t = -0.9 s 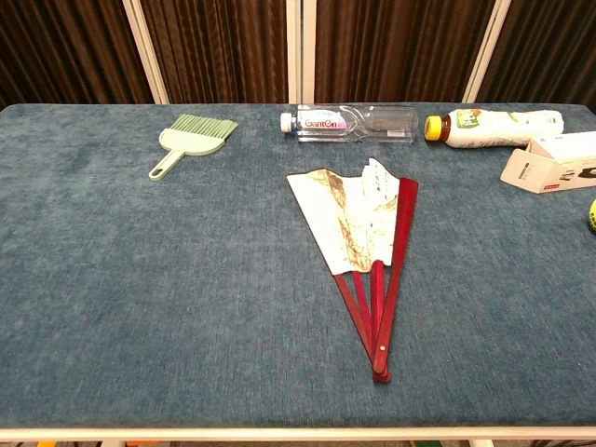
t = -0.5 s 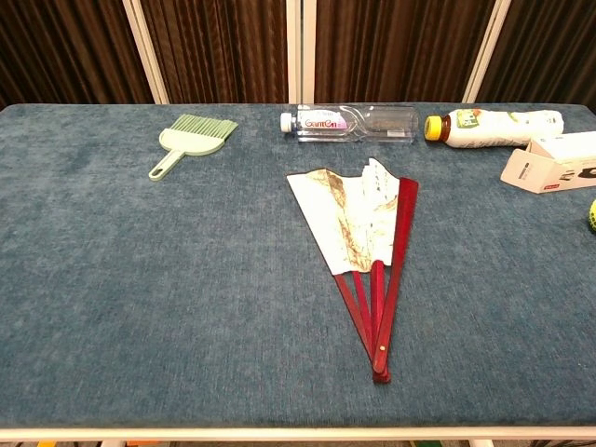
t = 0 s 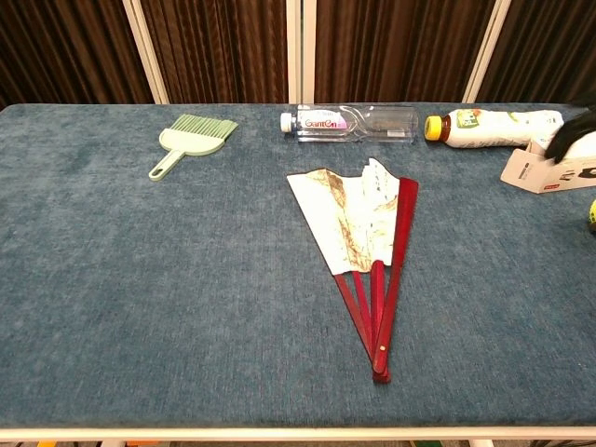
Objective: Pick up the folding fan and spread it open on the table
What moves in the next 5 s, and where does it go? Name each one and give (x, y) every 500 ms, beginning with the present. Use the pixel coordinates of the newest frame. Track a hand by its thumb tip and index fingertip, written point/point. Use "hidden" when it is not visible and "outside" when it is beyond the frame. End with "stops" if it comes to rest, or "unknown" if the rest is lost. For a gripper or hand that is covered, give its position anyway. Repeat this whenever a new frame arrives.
paper folding fan with red ribs: (360, 244) (360, 244) (356, 243) (339, 228) (314, 157) (277, 70) (249, 54) (252, 55) (266, 53) (297, 62) (325, 89)
left robot hand: outside outside outside outside outside (132, 87)/(127, 48) (223, 92)/(195, 56) (224, 87)/(188, 56) (181, 83)/(160, 56) (150, 84)/(133, 64) (139, 117)/(132, 94)
right robot hand: (591, 227)/(548, 159) (477, 243)/(449, 195) (401, 252)/(380, 221) (379, 230)/(356, 210) (349, 136)/(343, 116) (322, 16)/(337, 4) outside outside outside outside (440, 68)/(422, 38)

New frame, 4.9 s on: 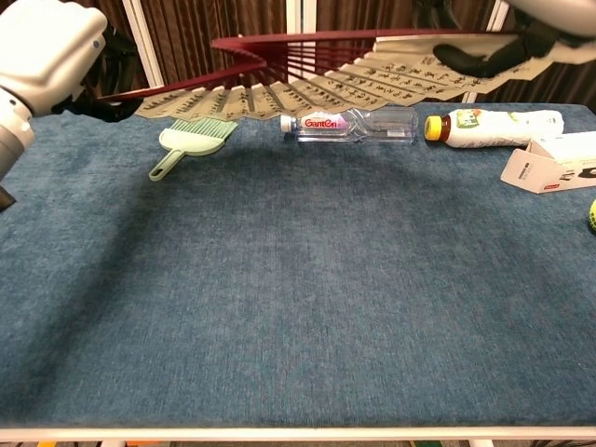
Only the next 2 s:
paper folding fan with red ribs: (328, 75) (315, 145) (318, 191) (319, 211) (319, 214)
left robot hand: (136, 105)/(123, 91) (149, 166)/(169, 105) (149, 208)/(193, 112) (135, 220)/(183, 119) outside
right robot hand: (435, 50)/(424, 28) (458, 137)/(413, 76) (504, 221)/(439, 124) (545, 220)/(482, 112) outside

